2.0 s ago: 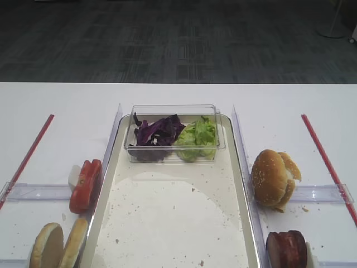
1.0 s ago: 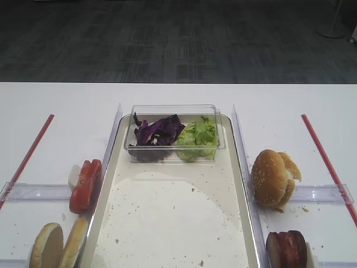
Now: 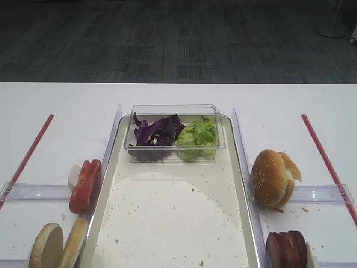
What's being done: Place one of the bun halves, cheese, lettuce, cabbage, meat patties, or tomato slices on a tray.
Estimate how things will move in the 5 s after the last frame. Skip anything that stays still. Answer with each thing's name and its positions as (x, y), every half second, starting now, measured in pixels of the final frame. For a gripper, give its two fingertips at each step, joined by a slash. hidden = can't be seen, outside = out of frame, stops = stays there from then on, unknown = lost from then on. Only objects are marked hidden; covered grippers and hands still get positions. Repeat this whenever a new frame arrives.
plain bun half: (74, 246) (74, 246) (74, 246) (74, 246) (74, 246) (74, 246) (74, 246) (73, 247) (73, 244) (74, 235) (75, 227)
black robot gripper: outside outside outside (29, 230)/(0, 223) (87, 243)/(22, 232) (119, 252)/(43, 240) (113, 256)/(42, 246) (96, 262)/(49, 255) (84, 258)/(61, 254) (85, 239)/(65, 236) (86, 221)/(70, 217)

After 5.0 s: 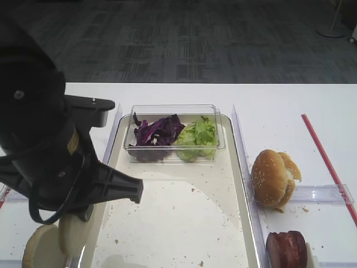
plain bun half: (75, 227) (83, 194) (91, 177) (122, 170) (181, 155) (184, 170) (182, 199) (185, 196) (181, 201) (180, 202) (178, 208)
black robot gripper: (86, 221)/(70, 217) (91, 192)/(76, 188) (99, 178)/(83, 172) (130, 172)/(115, 168) (189, 159)/(176, 159) (192, 173)/(179, 174) (188, 201)/(171, 202) (193, 199)/(152, 205) (189, 203)/(140, 209) stops

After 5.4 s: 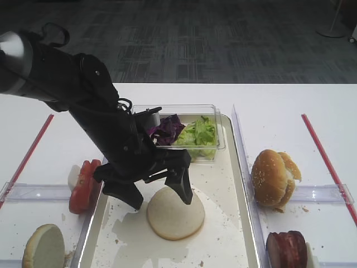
black robot gripper: (189, 204)/(138, 209) (196, 173)/(142, 182) (203, 143)/(147, 154) (151, 160)/(94, 155) (106, 167)/(48, 152) outside outside outside outside outside outside

